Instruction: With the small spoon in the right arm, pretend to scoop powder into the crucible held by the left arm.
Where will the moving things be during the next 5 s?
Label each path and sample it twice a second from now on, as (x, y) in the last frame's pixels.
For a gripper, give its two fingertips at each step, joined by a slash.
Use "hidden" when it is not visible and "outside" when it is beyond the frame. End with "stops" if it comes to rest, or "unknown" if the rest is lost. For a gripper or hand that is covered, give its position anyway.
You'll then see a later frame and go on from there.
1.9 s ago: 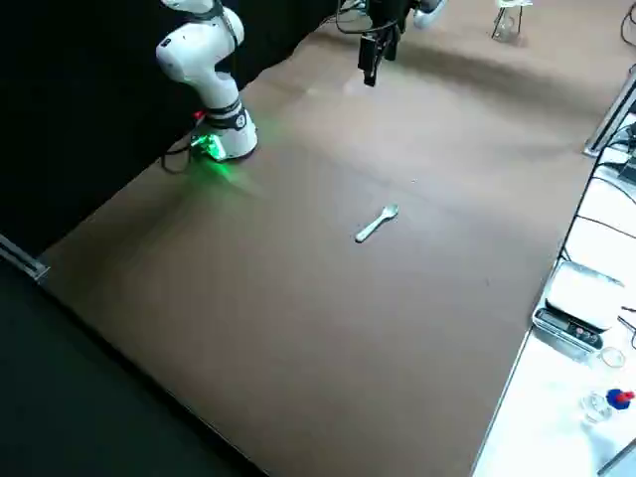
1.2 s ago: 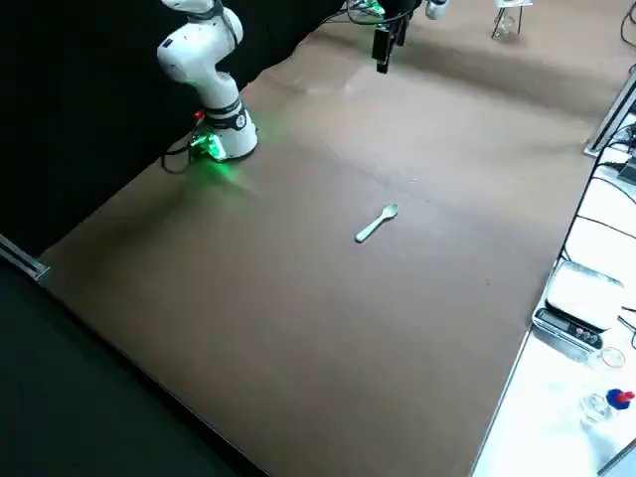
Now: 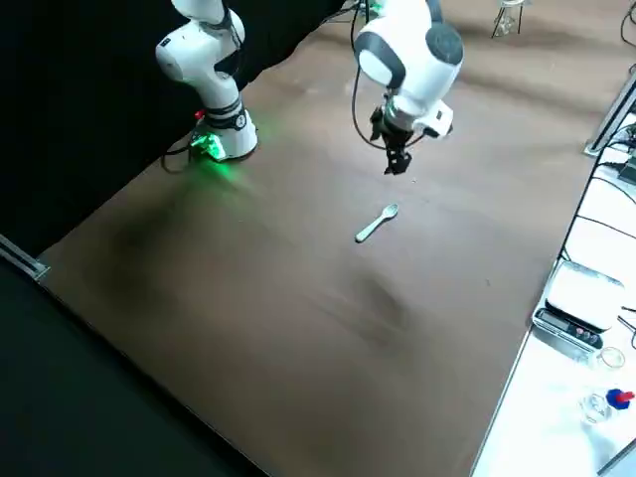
small pale green spoon: (378, 223) (378, 223) (378, 223) (378, 223) (378, 223) (378, 223) (377, 218) (378, 198) (396, 152) (410, 112) (415, 99)
left gripper: (388, 174)/(403, 171) (380, 199)/(394, 200) (372, 221)/(386, 226) (367, 224)/(381, 230) (362, 227)/(376, 234) (363, 228)/(372, 234) (364, 223)/(370, 228) (368, 201)/(372, 207) (387, 150)/(387, 156) (404, 107)/(400, 114) (409, 93)/(405, 100)

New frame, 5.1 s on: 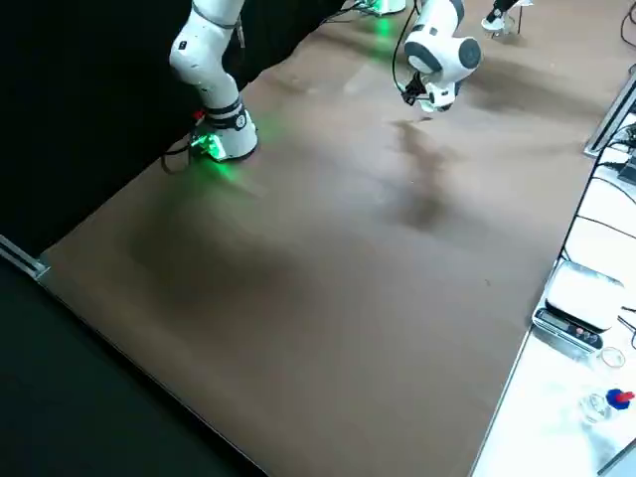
small pale green spoon: (415, 97) (432, 83) (449, 68) (460, 52) (459, 33) (459, 21) (461, 23) (464, 25) (456, 45) (432, 92) (411, 136)
small white crucible: (493, 24) (488, 39) (484, 54) (479, 60) (473, 50) (470, 43) (472, 42) (475, 42) (476, 42) hidden hidden
left gripper: (409, 91)/(405, 98) (426, 78)/(422, 85) (442, 64)/(439, 71) (451, 48)/(448, 54) (446, 27)/(442, 32) (442, 13)/(438, 19) (443, 15)/(439, 21) (444, 17)/(440, 23) (437, 37)/(433, 43) (419, 84)/(415, 92) (402, 130)/(399, 138)
right gripper: (488, 20)/(492, 23) (485, 33)/(490, 36) (483, 46)/(488, 49) (478, 51)/(484, 54) (470, 41)/(475, 44) (465, 35)/(470, 38) (467, 35)/(472, 38) (470, 36)/(475, 39) (471, 36)/(476, 39) outside outside

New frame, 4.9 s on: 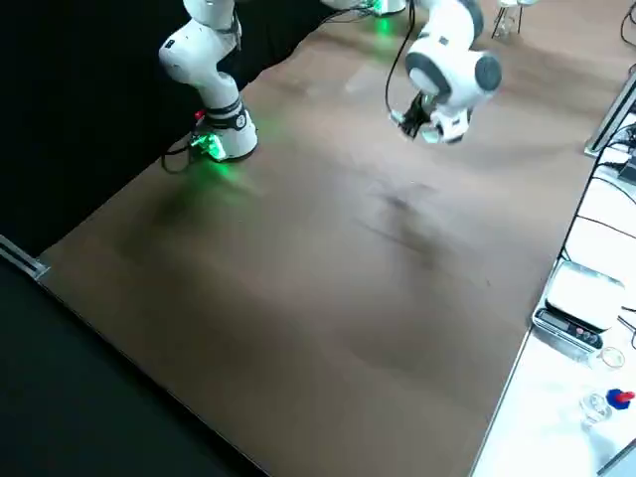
small pale green spoon: (414, 126) (402, 161) (389, 196) (386, 211) (384, 224) stops
left gripper: (405, 119)/(401, 127) (391, 160)/(391, 167) (377, 201)/(381, 207) (374, 217)/(379, 223) (373, 230)/(379, 235) (381, 220)/(390, 224) (391, 207)/(404, 210) (394, 180)/(408, 182) (388, 139)/(400, 139) (389, 97)/(397, 98) (390, 67)/(395, 68)

